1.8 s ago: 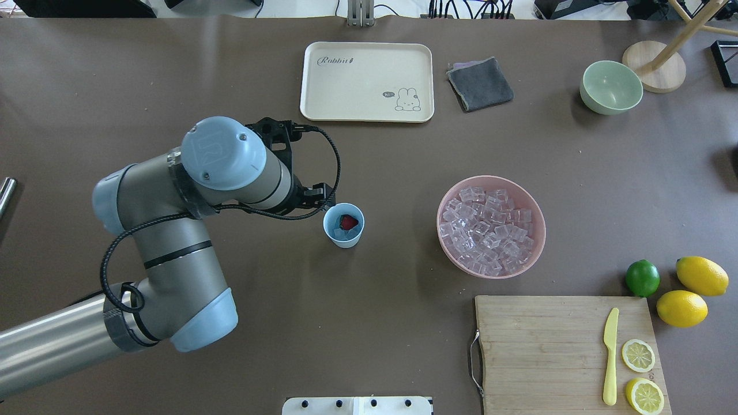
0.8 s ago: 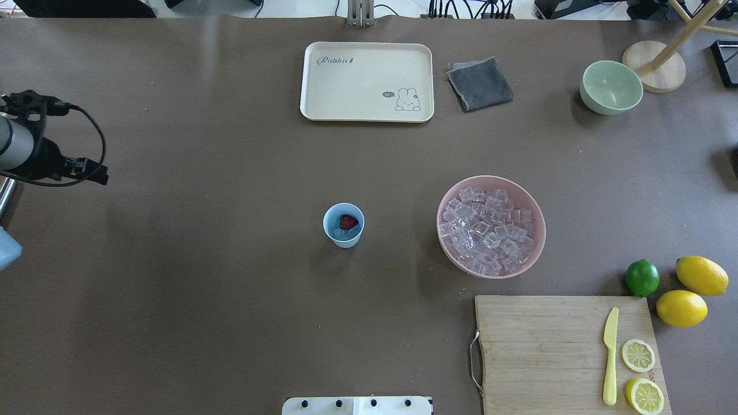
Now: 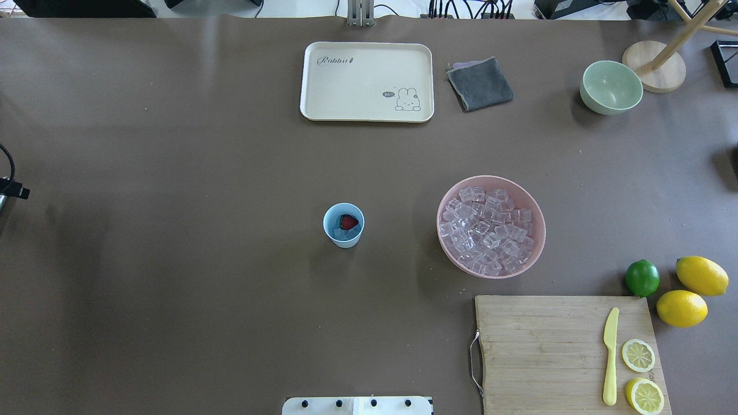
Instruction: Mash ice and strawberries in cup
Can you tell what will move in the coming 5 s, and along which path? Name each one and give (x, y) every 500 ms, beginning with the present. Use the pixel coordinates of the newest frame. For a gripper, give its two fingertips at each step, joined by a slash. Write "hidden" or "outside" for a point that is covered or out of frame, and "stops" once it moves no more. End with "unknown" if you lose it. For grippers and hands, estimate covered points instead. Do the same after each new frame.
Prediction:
steel muddler with black tip: (3, 196) (4, 197) (5, 198) (6, 201) (6, 202) (6, 203) (7, 204) (8, 211) (21, 205) (73, 150) (137, 80)
robot's left gripper: outside/(30, 196) outside/(17, 200) (0, 198)/(10, 200) (4, 197)/(13, 198) outside/(20, 199) outside/(18, 203) outside/(23, 208) (11, 206)/(22, 208) (29, 192)/(39, 194) (86, 128)/(95, 132) (149, 55)/(158, 59)

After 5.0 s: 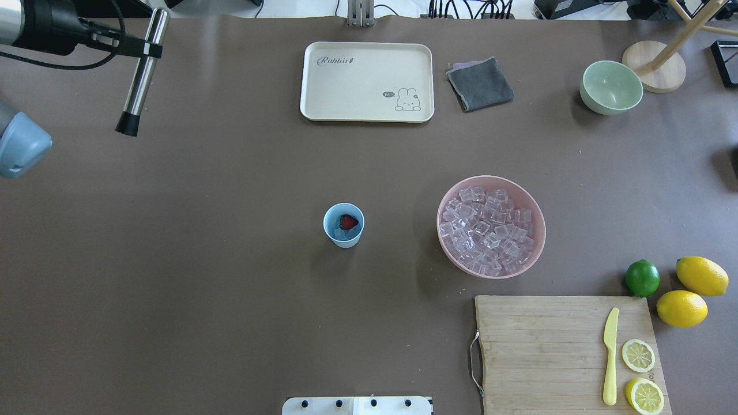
steel muddler with black tip: (142, 74) (195, 48) (278, 72) (308, 87) (326, 86) (328, 111) (333, 140) (339, 167) (344, 191) (343, 191) (338, 188)
robot's left gripper: (155, 48)/(165, 52) outside (291, 48)/(301, 52) (318, 65)/(328, 71) (328, 55)/(338, 64) (330, 87)/(339, 97) (336, 133)/(345, 143) (338, 150)/(346, 161) (345, 171)/(354, 181) (347, 147)/(356, 157) (342, 153)/(350, 163)

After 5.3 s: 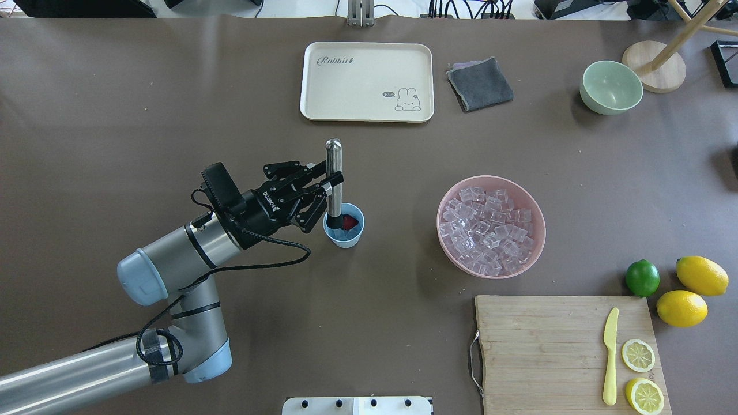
steel muddler with black tip: (334, 186) (335, 179) (340, 184) (348, 184) (336, 139) (255, 105) (126, 139) hidden hidden hidden (2, 182)
robot's left gripper: (335, 164)/(344, 174) (336, 157)/(344, 167) (339, 166)/(348, 176) (348, 162)/(357, 172) (350, 115)/(362, 123) (270, 69)/(283, 72) (131, 119)/(143, 118) (22, 167)/(34, 166) outside outside outside/(11, 187)

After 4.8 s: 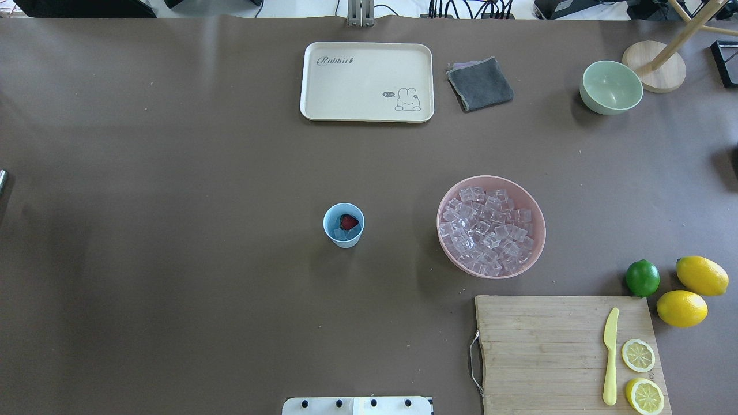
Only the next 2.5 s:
robot's left gripper: outside/(0, 192) outside outside outside outside outside

